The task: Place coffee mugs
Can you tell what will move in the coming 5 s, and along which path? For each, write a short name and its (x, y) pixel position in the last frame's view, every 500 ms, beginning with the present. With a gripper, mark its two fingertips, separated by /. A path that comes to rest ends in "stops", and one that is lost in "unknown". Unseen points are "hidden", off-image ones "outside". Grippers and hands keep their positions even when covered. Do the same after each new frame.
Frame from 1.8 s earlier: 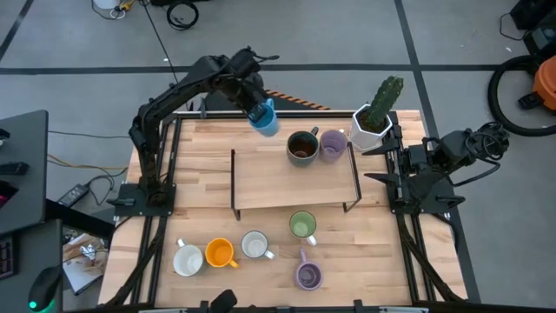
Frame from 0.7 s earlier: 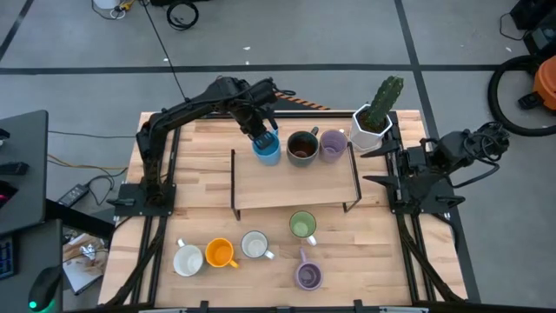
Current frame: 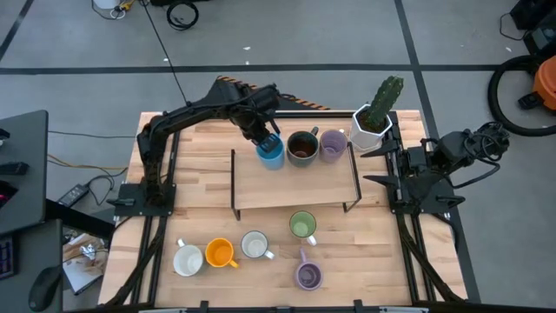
robot's left gripper: (263, 142)/(264, 143) (263, 143)/(266, 145) (265, 139)/(270, 144) (264, 136)/(269, 142) (257, 139)/(260, 149) (248, 145)/(250, 156) (239, 189)/(239, 200) (231, 202)/(230, 213) (223, 197)/(222, 207) (222, 201)/(220, 211) (221, 205)/(218, 216)
robot's right gripper: (362, 178)/(359, 158) (362, 178)/(359, 158) (361, 178)/(359, 158) (361, 178)/(359, 158) (352, 186)/(350, 166) (325, 204)/(323, 185) (320, 215)/(319, 197) (317, 213)/(317, 195) (309, 216)/(310, 198) (297, 235)/(298, 217) (287, 247)/(287, 228)

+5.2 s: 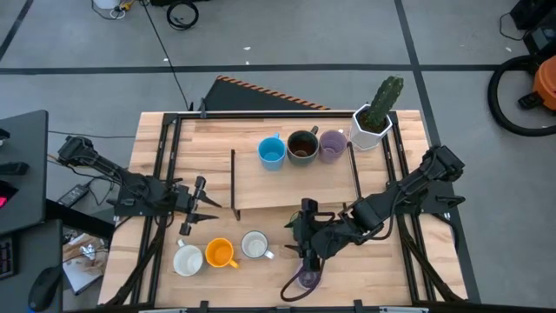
robot's right gripper: (286, 246)/(286, 228) (290, 244)/(289, 226) (293, 245)/(291, 228) (295, 243)/(292, 226) (300, 241)/(299, 224) (300, 239)/(300, 223) (299, 239)/(299, 223) (299, 242)/(298, 226) (302, 242)/(301, 226) (307, 241)/(307, 226) (300, 239)/(301, 225)

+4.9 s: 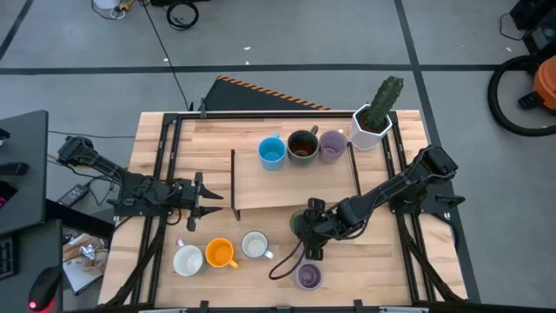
robot's right gripper: (301, 239)/(302, 225) (294, 239)/(297, 224) (297, 243)/(300, 229) (300, 241)/(303, 231) (303, 241)/(304, 233) (307, 240)/(307, 238) (316, 238)/(316, 237) (323, 245)/(324, 243) (329, 249)/(329, 247) (331, 239)/(331, 237) (333, 204)/(333, 202)

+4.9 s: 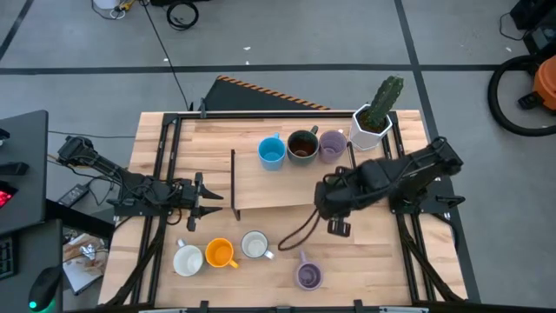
robot's right gripper: (331, 208)/(331, 206) (332, 200)/(332, 198) (334, 196)/(334, 194) (334, 194)/(334, 192) (335, 193)/(335, 191) (334, 195)/(336, 187) (333, 197)/(336, 184) (333, 196)/(336, 181) (330, 195)/(333, 180) (333, 186)/(337, 171) (330, 175)/(334, 158)

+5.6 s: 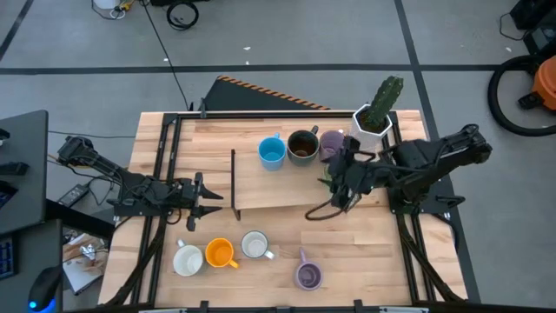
robot's left gripper: (224, 199)/(222, 208) (223, 202)/(221, 212) (221, 207)/(219, 217) (209, 227)/(208, 235) (195, 256)/(197, 263) (197, 260)/(200, 268) (205, 259)/(208, 268) (235, 246)/(238, 254) (252, 248)/(255, 257) (257, 253)/(258, 263) (253, 252)/(253, 262)
robot's right gripper: (318, 180)/(322, 163) (306, 193)/(308, 175) (305, 201)/(305, 184) (307, 200)/(306, 184) (304, 195)/(304, 179) (302, 189)/(302, 173) (305, 196)/(304, 180) (310, 196)/(310, 179) stops

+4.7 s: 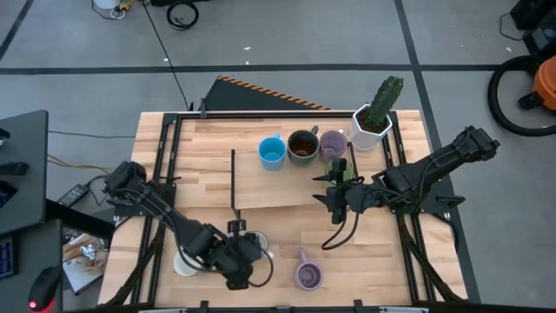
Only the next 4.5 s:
white patterned mug: (256, 245) (256, 245) (256, 245) (254, 245) (253, 242) (252, 235) (248, 226) (243, 213) (248, 199) (253, 185)
robot's left gripper: (253, 251)/(254, 260) (253, 252)/(252, 262) (254, 252)/(252, 261) (253, 254)/(253, 256) (246, 251)/(245, 253) (241, 248)/(240, 249) (238, 236)/(237, 238) (229, 224)/(228, 226) (234, 210)/(233, 212) (244, 193)/(243, 195)
robot's right gripper: (313, 195)/(313, 179) (313, 197)/(313, 181) (313, 198)/(313, 182) (313, 201)/(312, 185) (314, 205)/(314, 188) (317, 207)/(317, 190) (319, 202)/(319, 185) (316, 192)/(317, 176) (311, 188)/(312, 171) (311, 191)/(311, 174)

